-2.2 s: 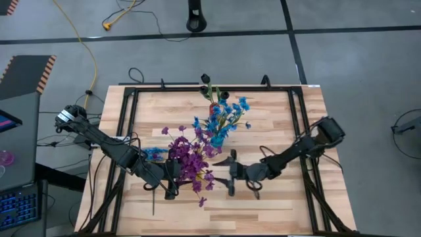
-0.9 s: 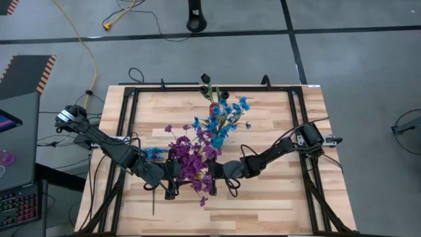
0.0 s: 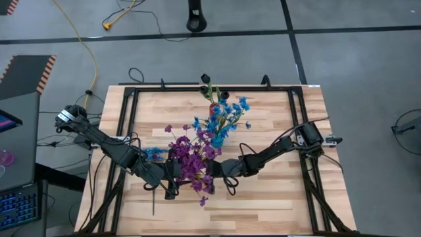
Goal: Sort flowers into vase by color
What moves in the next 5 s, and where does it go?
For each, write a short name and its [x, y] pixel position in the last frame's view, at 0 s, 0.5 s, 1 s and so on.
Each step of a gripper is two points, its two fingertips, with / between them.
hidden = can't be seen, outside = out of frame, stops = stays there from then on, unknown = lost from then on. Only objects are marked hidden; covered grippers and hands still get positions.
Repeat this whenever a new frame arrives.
purple flower bunch: [189, 159] [189, 159] [189, 159] [189, 159] [189, 159] [190, 159] [190, 159] [190, 159] [188, 160] [181, 161] [178, 161]
robot's left gripper: [194, 170]/[193, 181] [194, 170]/[193, 181] [194, 170]/[193, 181] [194, 170]/[193, 181] [194, 170]/[193, 181] [194, 170]/[193, 181] [194, 170]/[193, 181] [194, 170]/[193, 181] [194, 171]/[193, 182] [185, 176]/[184, 186] [182, 174]/[180, 184]

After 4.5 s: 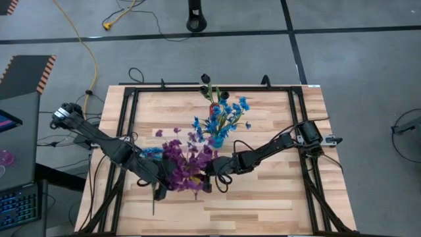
purple flower bunch: [194, 170] [197, 170] [200, 170] [202, 170] stops
yellow vase: [196, 177] [199, 177] [202, 176] [204, 176] stops
robot's left gripper: [185, 176]/[184, 186] [182, 174]/[180, 184] [175, 182]/[172, 191] [163, 171]/[162, 180] [163, 173]/[161, 182] [163, 187]/[158, 196] [167, 185]/[161, 195] [175, 178]/[171, 187] [177, 164]/[175, 175] [173, 173]/[171, 182] [158, 189]/[154, 197]
robot's right gripper: [189, 173]/[190, 166] [192, 179]/[192, 171] [193, 179]/[194, 171] [199, 178]/[200, 171] stops

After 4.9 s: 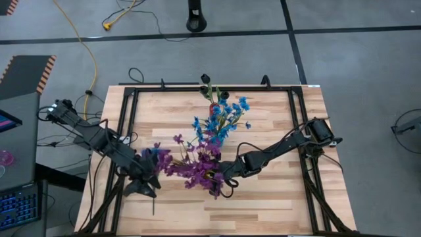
purple flower bunch: [176, 164] [174, 165] [172, 166] [170, 167] [179, 167] [183, 167] [182, 168] [186, 164] [191, 159] stops
purple flower bunch: [205, 170] [205, 169] [205, 169] [205, 169] [208, 169] [210, 170] [212, 171] [216, 169] [221, 167] stops
yellow vase: [207, 176] [207, 176] [207, 176] [207, 176] [209, 176] [212, 177] [213, 178] [216, 177] [220, 176] stops
small purple blossom: hidden hidden hidden [147, 172] [152, 176] [155, 178] hidden hidden hidden hidden hidden
robot's left gripper: [161, 188]/[157, 196] [147, 192]/[144, 199] [142, 183]/[142, 191] [145, 180]/[146, 187] [150, 173]/[152, 180] [145, 176]/[146, 184] [146, 174]/[147, 182] [147, 173]/[148, 181] [149, 173]/[149, 181] [148, 168]/[151, 175] [143, 167]/[150, 172]
robot's right gripper: [200, 177]/[201, 170] [200, 178]/[200, 170] [200, 178]/[201, 170] [200, 178]/[201, 170] [207, 178]/[208, 170] [212, 180]/[212, 173] [211, 182]/[212, 172] [221, 179]/[221, 167] [227, 177]/[227, 166] [240, 171]/[240, 160] [248, 174]/[248, 163]

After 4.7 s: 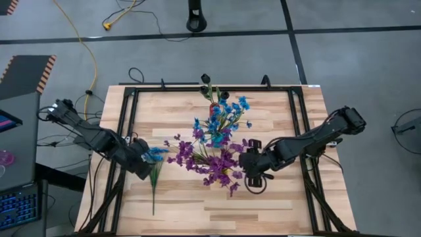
compact blue flower bunch: [154, 172] [154, 172] [154, 172] [154, 172] [160, 172] [163, 163] [161, 141] [158, 120] [156, 120] [160, 114] [165, 110]
robot's left gripper: [143, 166]/[149, 171] [143, 170]/[150, 176] [146, 179]/[154, 184] [150, 181]/[158, 185] [152, 181]/[157, 183] [157, 179]/[157, 180] [162, 160]/[162, 160] [160, 138]/[160, 138] [160, 136]/[160, 137] [170, 136]/[171, 136] [179, 126]/[179, 127]
robot's right gripper: [243, 172]/[244, 160] [254, 170]/[254, 159] [258, 163]/[260, 152] [256, 166]/[258, 156] [255, 166]/[257, 156] [255, 166]/[257, 156] [255, 166]/[257, 156] [255, 166]/[257, 156] [251, 157]/[254, 148] [242, 148]/[246, 139] [231, 143]/[235, 134]

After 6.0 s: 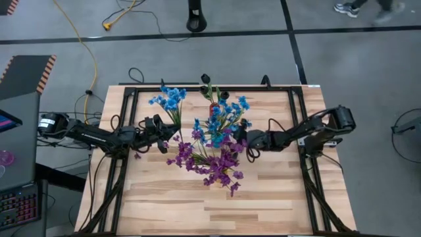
compact blue flower bunch: [172, 109] [171, 109] [170, 107] [168, 104] [172, 105] [187, 105] [197, 106] [202, 108] [211, 110] [216, 112] [216, 113]
robot's left gripper: [181, 126]/[181, 126] [181, 126]/[181, 126] [179, 123]/[179, 123] [180, 120]/[180, 121] [183, 119]/[183, 120] [199, 117]/[199, 117] [208, 115]/[208, 116] [209, 116]/[209, 117] [216, 121]/[216, 122] stops

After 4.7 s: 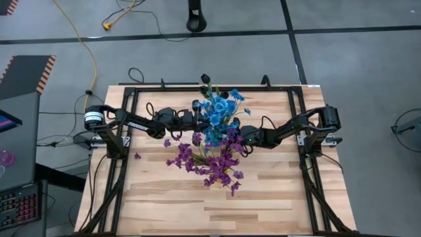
compact blue flower bunch: [216, 113] [216, 113] [215, 114] [214, 113] [213, 111] [212, 109] [205, 107] [198, 103] [179, 108] [199, 106] [209, 104]
robot's left gripper: [218, 122]/[218, 122] [218, 122]/[218, 122] [217, 122]/[217, 122] [217, 121]/[217, 121] [216, 120]/[216, 120] [216, 118]/[216, 118] [214, 114]/[214, 114] [207, 108]/[207, 108] [187, 116]/[187, 116] [208, 117]/[208, 117] [217, 117]/[217, 117]

